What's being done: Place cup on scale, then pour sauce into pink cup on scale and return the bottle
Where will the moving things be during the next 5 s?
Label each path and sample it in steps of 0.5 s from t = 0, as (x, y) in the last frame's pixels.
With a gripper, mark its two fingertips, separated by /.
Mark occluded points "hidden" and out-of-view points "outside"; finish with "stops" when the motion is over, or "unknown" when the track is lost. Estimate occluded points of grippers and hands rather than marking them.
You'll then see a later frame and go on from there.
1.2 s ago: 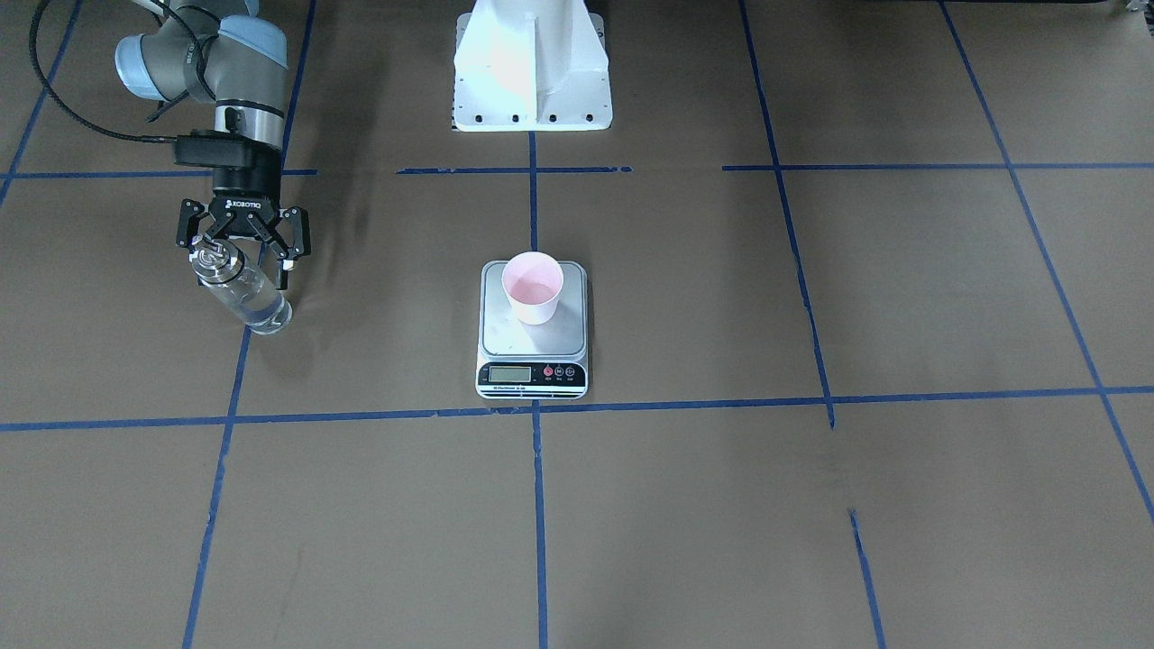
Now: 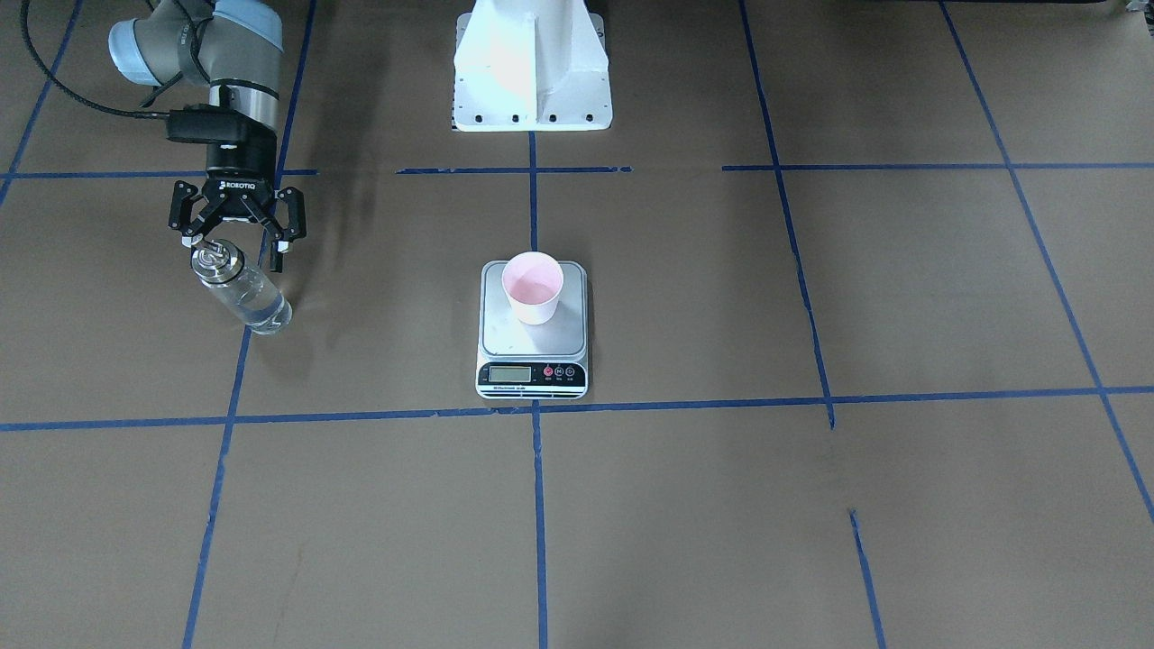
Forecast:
black two-finger gripper: (193, 261)/(276, 267) (180, 246)/(261, 247) (167, 231)/(245, 228) (142, 229)/(220, 224) (106, 241)/(187, 234) outside outside outside outside outside outside

